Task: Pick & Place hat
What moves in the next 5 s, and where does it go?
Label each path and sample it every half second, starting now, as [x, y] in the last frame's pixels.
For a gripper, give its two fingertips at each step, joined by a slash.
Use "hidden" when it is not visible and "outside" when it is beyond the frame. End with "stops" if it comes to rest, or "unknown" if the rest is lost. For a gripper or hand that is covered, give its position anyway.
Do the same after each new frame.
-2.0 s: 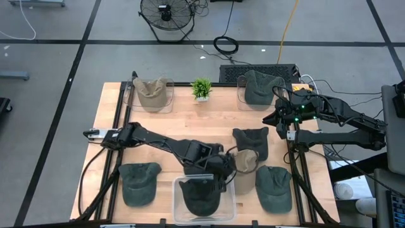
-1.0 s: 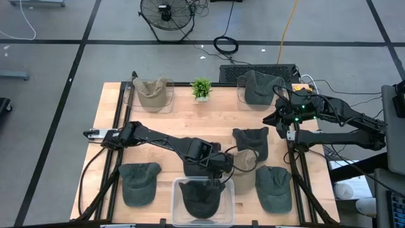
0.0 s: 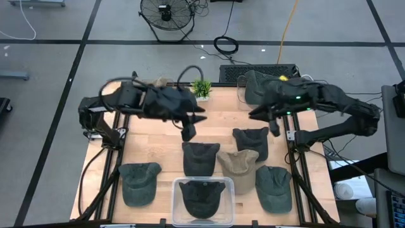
green cap: [139, 184] [139, 184] [139, 184] [139, 184] [139, 184] [139, 184] [139, 184] [139, 184] [140, 184] [139, 182] [150, 165]
robot's left gripper: [205, 110]/[207, 116] [202, 104]/[203, 111] [180, 94]/[181, 100] [174, 101]/[174, 107] [151, 130]/[151, 135] [135, 157]/[136, 169] [131, 173]/[131, 186] [135, 176]/[136, 187] [133, 178]/[134, 188] [133, 182]/[133, 183] [138, 167]/[138, 168]
robot's right gripper: [249, 117]/[249, 115] [234, 107]/[235, 105] [229, 100]/[229, 99] [239, 116]/[240, 113] [243, 116]/[243, 113] [247, 109]/[248, 107] [250, 107]/[250, 105] [250, 107]/[250, 105] [250, 107]/[250, 105] [250, 107]/[250, 104] [246, 105]/[246, 102]

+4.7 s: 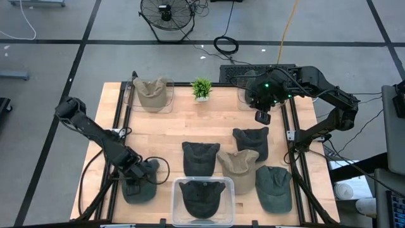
green cap: [139, 181] [158, 154] [177, 126] [197, 118] [198, 124] [198, 124] [198, 124] [198, 124] [199, 124] [215, 112] [240, 93]
robot's left gripper: [134, 182]/[134, 183] [146, 152]/[146, 153] [172, 127]/[172, 127] [191, 120]/[191, 121] [192, 115]/[192, 120] [181, 100]/[183, 104] [174, 101]/[175, 103] [170, 120]/[171, 122] [169, 122]/[170, 124] [169, 122]/[170, 124] [170, 118]/[171, 120]
robot's right gripper: [250, 107]/[250, 104] [243, 103]/[244, 101] [243, 103]/[244, 101] [242, 106]/[243, 104] [242, 116]/[243, 114] [213, 108]/[213, 106] [196, 117]/[197, 112] [195, 123]/[196, 118] [198, 127]/[199, 122] [205, 124]/[205, 123] [239, 101]/[239, 101]

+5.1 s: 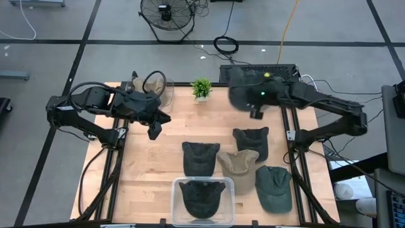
green cap: [246, 89] [261, 84] stops
robot's left gripper: [171, 118]/[172, 120] [174, 115]/[175, 116] [174, 115]/[175, 116] [174, 115]/[175, 116] [174, 115]/[175, 116] [174, 115]/[175, 116] [174, 114]/[175, 116] [179, 103]/[180, 105] stops
robot's right gripper: [247, 95]/[247, 95] [262, 90]/[262, 90] [263, 91]/[263, 91] [260, 92]/[260, 92] [260, 97]/[261, 93] [263, 89]/[265, 85] [260, 88]/[264, 84] [253, 87]/[253, 85] [258, 82]/[259, 80] stops

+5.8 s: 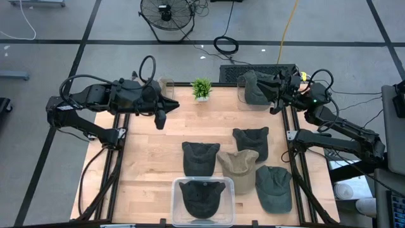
robot's left gripper: [179, 103]/[180, 105] [180, 107]/[180, 109] [182, 108]/[183, 110] [194, 106]/[195, 108] [192, 106]/[192, 108] [187, 108]/[188, 112] [183, 110]/[184, 114] [183, 106]/[184, 110] [183, 112]/[184, 116] stops
robot's right gripper: [258, 82]/[259, 80] [259, 84]/[258, 83] [256, 88]/[255, 87] [256, 112]/[255, 110] [255, 137]/[255, 135] [247, 161]/[245, 155] [243, 171]/[241, 160] [238, 172]/[237, 163] [238, 175]/[237, 167] [239, 175]/[239, 170] [241, 168]/[240, 167]

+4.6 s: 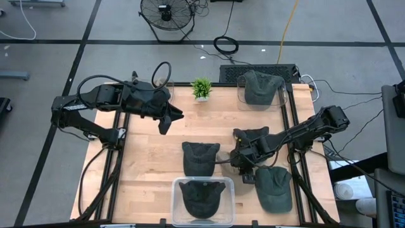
tan cap: [239, 170] [239, 163] [218, 136] [209, 130] [215, 131] stops
robot's left gripper: [183, 113]/[184, 116] [183, 114]/[184, 118] [183, 111]/[184, 115] [188, 107]/[189, 111] [190, 103]/[191, 107] [205, 114]/[206, 121] [216, 124]/[218, 132] [216, 126]/[217, 135] [214, 128]/[215, 135] [215, 132]/[216, 133] [216, 128]/[216, 129]
robot's right gripper: [239, 175]/[238, 170] [241, 166]/[241, 166] [223, 138]/[223, 138] [209, 127]/[209, 127] [210, 126]/[211, 123] [230, 118]/[231, 114] [243, 124]/[244, 120] [242, 124]/[242, 120] [236, 128]/[237, 125] stops

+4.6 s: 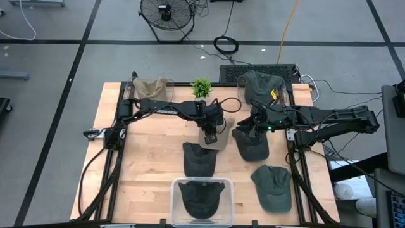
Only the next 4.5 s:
tan cap: [215, 131] [210, 125] [187, 108] [171, 100] [156, 92] [151, 92] stops
robot's left gripper: [216, 133]/[216, 133] [215, 127]/[216, 127] [187, 106]/[187, 107] [159, 86]/[159, 86] [153, 87]/[153, 87] [151, 89]/[151, 90] [144, 93]/[145, 97] [147, 80]/[149, 83] [149, 84]/[150, 84] [156, 91]/[156, 91]
robot's right gripper: [236, 128]/[237, 124] [238, 127]/[239, 123] [243, 116]/[244, 112] [242, 111]/[243, 107] [242, 110]/[243, 107] [243, 105]/[244, 102] [243, 101]/[245, 99] stops

